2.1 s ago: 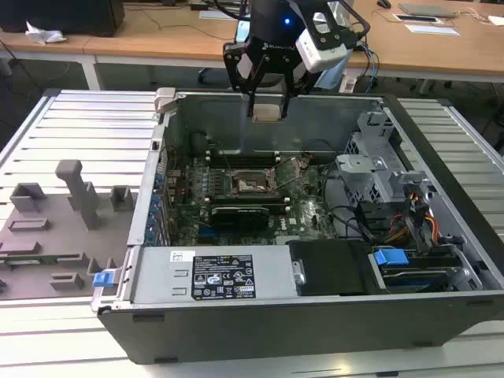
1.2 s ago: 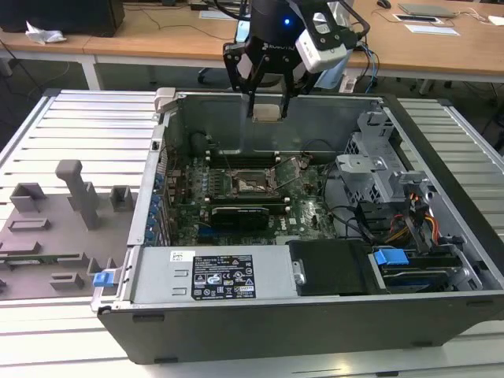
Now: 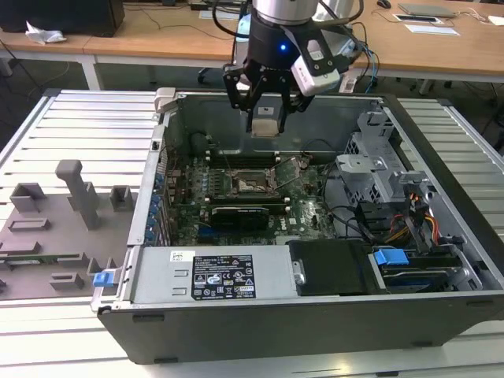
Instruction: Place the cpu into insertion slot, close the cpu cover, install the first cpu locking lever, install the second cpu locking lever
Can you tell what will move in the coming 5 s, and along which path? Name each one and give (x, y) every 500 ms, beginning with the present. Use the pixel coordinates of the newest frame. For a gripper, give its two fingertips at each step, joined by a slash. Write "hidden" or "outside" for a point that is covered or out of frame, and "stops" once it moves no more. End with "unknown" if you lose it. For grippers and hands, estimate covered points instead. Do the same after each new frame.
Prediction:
silver square CPU: (265, 128) (264, 133) (262, 140) (262, 146) (262, 151) (262, 152) stops
gripper: (278, 131)/(251, 130) (277, 136)/(251, 135) (276, 142)/(250, 141) (275, 148)/(250, 147) (275, 153)/(249, 151) (276, 154)/(250, 152) (276, 156)/(252, 151) (277, 158)/(253, 151) (277, 159)/(253, 151) stops

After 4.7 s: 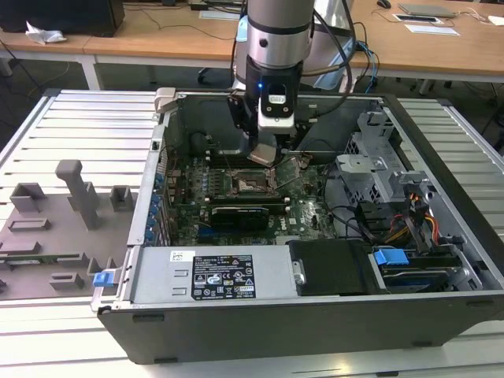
silver square CPU: (263, 155) (263, 156) (264, 157) (264, 158) (264, 158) (265, 159) (265, 160) (265, 161) (265, 163) stops
gripper: (277, 161)/(255, 152) (278, 162)/(256, 152) (277, 164)/(257, 152) (277, 165)/(259, 152) (277, 167)/(260, 153) (276, 168)/(262, 154) (276, 170)/(263, 154) (274, 172)/(265, 156) (274, 174)/(266, 157) stops

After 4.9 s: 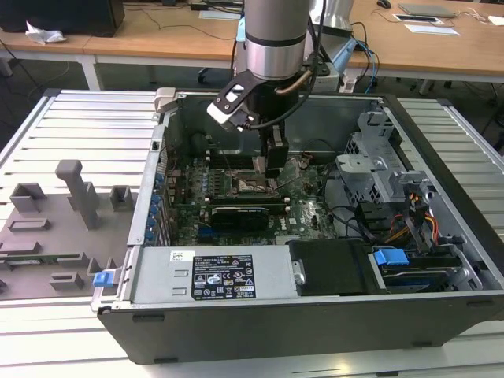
silver square CPU: (265, 165) (264, 167) (264, 169) (263, 170) (262, 171) (261, 173) (260, 174) (257, 175) (255, 175) (252, 176) (251, 178)
gripper: (272, 177)/(268, 159) (270, 179)/(267, 162) (269, 181)/(266, 164) (269, 180)/(265, 164) (268, 182)/(264, 165) (267, 183)/(264, 167) (265, 184)/(262, 168) (261, 185)/(258, 168) (257, 185)/(255, 169) (255, 186)/(252, 170) (254, 189)/(252, 173)

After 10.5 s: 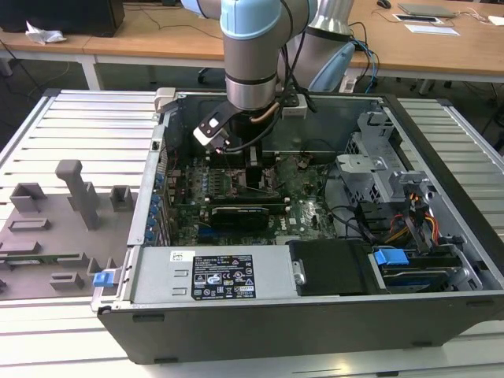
gripper: (253, 189)/(252, 173) (253, 189)/(252, 173) (253, 189)/(252, 174) (253, 189)/(252, 174) (253, 188)/(252, 173) (254, 186)/(252, 171) (254, 185)/(252, 172) (253, 180)/(253, 178) (253, 179)/(253, 179) (253, 178)/(253, 178) (254, 168)/(254, 168)

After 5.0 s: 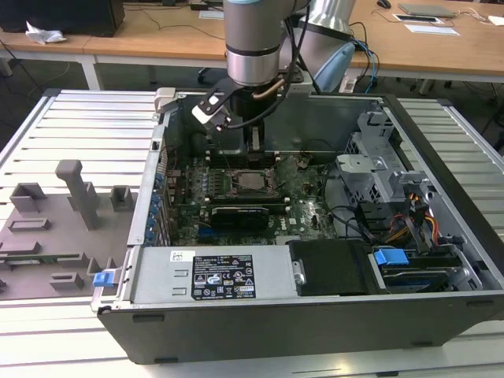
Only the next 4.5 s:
gripper: (254, 168)/(254, 168) (254, 166)/(254, 165) (254, 165)/(254, 165) (254, 165)/(254, 165) (255, 164)/(254, 163) (259, 161)/(259, 161) (272, 162)/(272, 162) (283, 163)/(283, 163) (300, 163)/(300, 163) (307, 163)/(307, 163)

